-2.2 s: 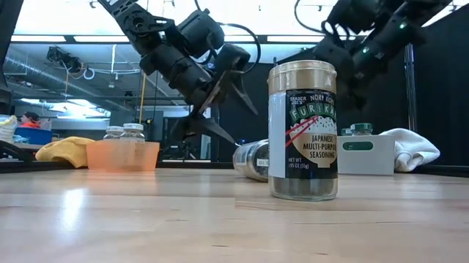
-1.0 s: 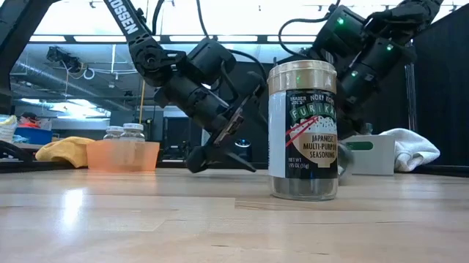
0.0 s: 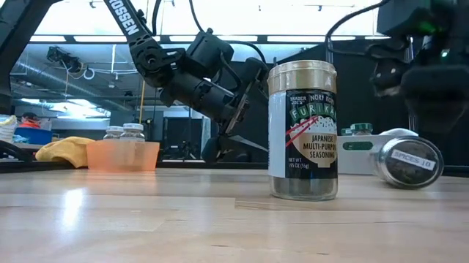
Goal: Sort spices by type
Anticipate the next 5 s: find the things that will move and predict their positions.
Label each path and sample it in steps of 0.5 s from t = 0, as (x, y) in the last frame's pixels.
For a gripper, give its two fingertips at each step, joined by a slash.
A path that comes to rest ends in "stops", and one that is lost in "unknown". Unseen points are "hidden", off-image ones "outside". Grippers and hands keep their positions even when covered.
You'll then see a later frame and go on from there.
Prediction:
gold-lidded spice jar with tan label: (407, 162) (384, 162) (369, 162) (365, 162) (360, 162) (355, 162) (292, 161) (268, 161) stops
robot's left gripper: (271, 150)/(287, 117) (266, 156)/(287, 118) (268, 150)/(284, 108) (279, 128)/(276, 83) (284, 123)/(279, 82) (283, 125)/(280, 83) (279, 124)/(271, 81) (249, 120)/(242, 101) (248, 115)/(238, 95) (251, 134)/(241, 120) (242, 178)/(230, 178)
robot's right gripper: (428, 162)/(433, 164) (353, 170)/(363, 175) (334, 109)/(342, 125) (354, 104)/(357, 121) (443, 107)/(423, 128) (399, 179)/(391, 186) (319, 157)/(325, 165) (320, 159)/(326, 166) (321, 161)/(327, 167) (323, 162)/(328, 168) (325, 164)/(330, 169)

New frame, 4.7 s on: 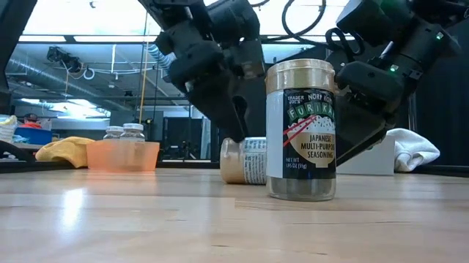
gold-lidded spice jar with tan label: (267, 161) (269, 161) (270, 161) (260, 137) (197, 134) (161, 124) (148, 130) (142, 140) (147, 142) (162, 143) (162, 143)
robot's left gripper: (251, 149)/(240, 138) (242, 179)/(234, 181) (243, 176)/(238, 178) (235, 150)/(232, 147) (179, 137)/(171, 143) (151, 102)/(133, 110) (154, 113)/(129, 121) (148, 121)/(120, 127) (162, 113)/(133, 121) (210, 61)/(196, 68) outside
robot's right gripper: (324, 163)/(330, 169) (325, 164)/(330, 169) (325, 164)/(332, 170) (321, 145)/(327, 153) (337, 124)/(342, 130) (337, 129)/(343, 134) (336, 129)/(342, 133) (338, 130)/(343, 134) (336, 129)/(340, 132) (310, 99)/(312, 109) (289, 13)/(282, 45)

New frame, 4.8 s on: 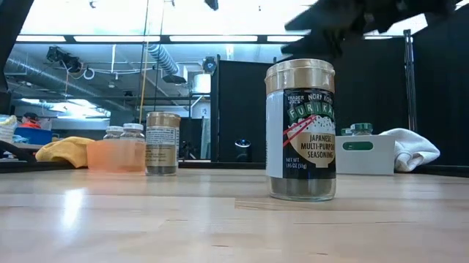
furikake seasoning jar with black label: (300, 130) (300, 130) (300, 130) (300, 130) (299, 131) (292, 133) (284, 115) (203, 63) hidden hidden (2, 66)
robot's left gripper: (216, 13)/(213, 13) outside outside outside outside outside outside outside outside stops
robot's right gripper: (285, 34)/(282, 55) outside/(258, 35) (262, 31)/(268, 68) (275, 34)/(280, 70) (273, 63)/(280, 96) (266, 93)/(278, 116) (256, 78)/(274, 105) (191, 19)/(208, 50) outside/(89, 21) outside outside

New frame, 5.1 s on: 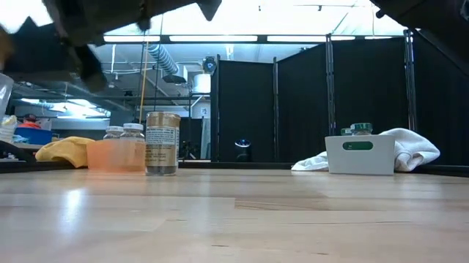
furikake seasoning jar with black label: (2, 66) (3, 77) stops
gold-lidded spice jar with tan label: (162, 143) (162, 143) (162, 143) (162, 143) (162, 143) (162, 143) (162, 143) (162, 143) (162, 125) (163, 94) (146, 60)
clear plastic bin: (3, 102) (10, 128) stops
robot's left gripper: outside outside outside outside (172, 45)/(165, 36) (172, 78)/(161, 66) (175, 101)/(164, 94) (170, 123)/(159, 121) (175, 129)/(167, 127) (173, 120)/(167, 114) (170, 39)/(167, 21)

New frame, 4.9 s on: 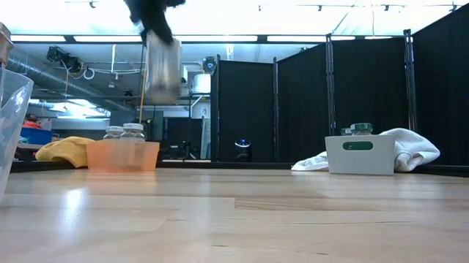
gold-lidded spice jar with tan label: (163, 69) (74, 27) (20, 1) hidden hidden hidden hidden hidden hidden hidden hidden
robot's left gripper: (175, 63)/(172, 50) outside outside outside outside outside outside outside outside outside outside

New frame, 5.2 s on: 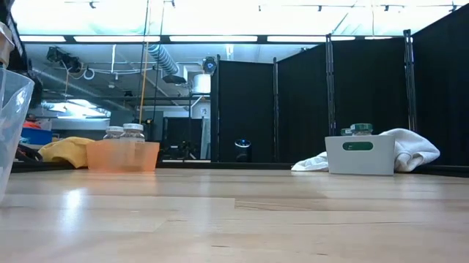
robot's left gripper: outside outside outside outside outside outside outside outside outside (85, 20)/outside (95, 27)/outside
robot's right gripper: outside outside outside outside outside/(396, 17) (424, 1)/(392, 26) (413, 22)/(385, 43) (397, 31)/(376, 50) (393, 33)/(374, 51) (387, 44)/(371, 60) (387, 52)/(371, 67)

